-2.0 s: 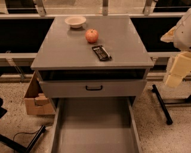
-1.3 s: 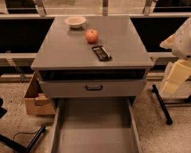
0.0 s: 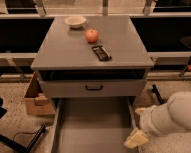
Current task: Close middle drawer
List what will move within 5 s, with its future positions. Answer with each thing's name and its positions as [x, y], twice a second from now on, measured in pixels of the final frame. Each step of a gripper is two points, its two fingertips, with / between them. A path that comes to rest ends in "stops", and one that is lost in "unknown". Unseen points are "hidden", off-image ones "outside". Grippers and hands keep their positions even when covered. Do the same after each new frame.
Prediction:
robot gripper: [135, 111]/[126, 145] [130, 137]/[124, 151] [129, 152]/[127, 152] [130, 152]/[128, 152] [131, 152]/[130, 152] outside outside outside outside outside outside

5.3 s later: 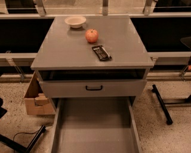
grey drawer with black handle: [95, 127] [95, 126] [95, 125] [94, 122] [94, 119] [94, 117] [94, 115] [94, 113] [94, 110] [94, 110] [94, 108]
robot gripper: outside outside outside [112, 149]/[113, 151] [113, 145]/[113, 147] [114, 140]/[115, 142] [115, 133]/[116, 135] [115, 126]/[116, 128] [115, 121]/[116, 123] [115, 119]/[115, 122] [114, 116]/[115, 118]

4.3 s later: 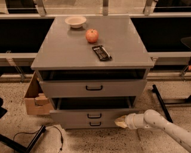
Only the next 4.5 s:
robot gripper: [115, 121]/[115, 123] [114, 117]/[115, 119] [113, 116]/[114, 118] [113, 116]/[114, 118] [115, 114]/[112, 123] [117, 111]/[110, 127] [117, 111]/[110, 125] [114, 121]/[112, 126] [116, 135]/[116, 137] [118, 144]/[118, 147]

